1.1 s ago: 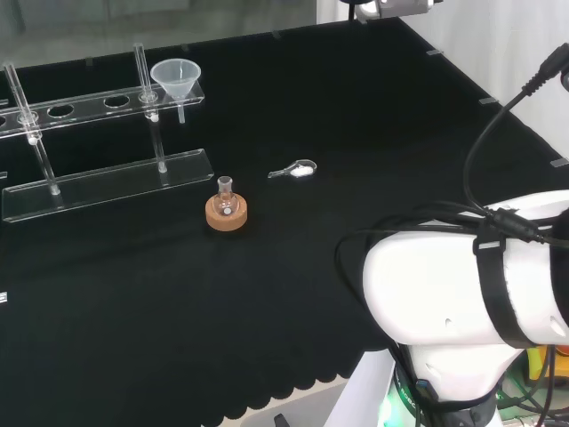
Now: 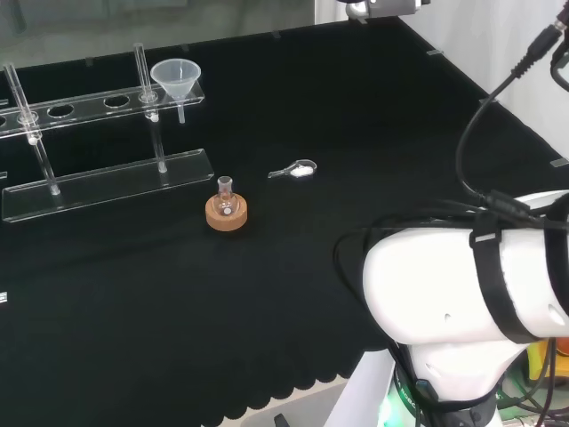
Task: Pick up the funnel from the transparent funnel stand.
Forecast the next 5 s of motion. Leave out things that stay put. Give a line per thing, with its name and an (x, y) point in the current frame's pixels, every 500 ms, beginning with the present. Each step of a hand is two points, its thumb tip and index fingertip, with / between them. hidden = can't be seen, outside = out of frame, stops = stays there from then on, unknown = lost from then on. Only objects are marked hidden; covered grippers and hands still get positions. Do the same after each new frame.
five-fingered robot hand: outside outside outside (201, 10)/(264, 2) (176, 12)/(238, 4) (158, 22)/(219, 10) (147, 36)/(202, 18) (139, 45)/(186, 25) (136, 53)/(179, 33) (135, 62)/(178, 43) (132, 70)/(174, 50)

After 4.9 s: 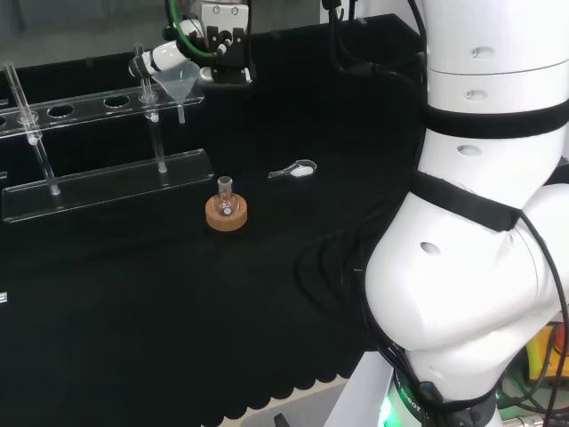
translucent plastic funnel: (177, 83) (177, 83) (177, 83) (177, 83) (177, 83) (177, 85) (178, 93) (180, 97) (183, 93) (180, 75) (178, 50)
five-fingered robot hand: (133, 69)/(175, 49) (129, 73)/(171, 52) (128, 81)/(170, 60) (133, 84)/(172, 61) (138, 88)/(173, 61) (137, 90)/(171, 63) (139, 98)/(171, 68) (147, 103)/(175, 71) (158, 95)/(180, 65) (155, 84)/(172, 48) (151, 59)/(168, 23)

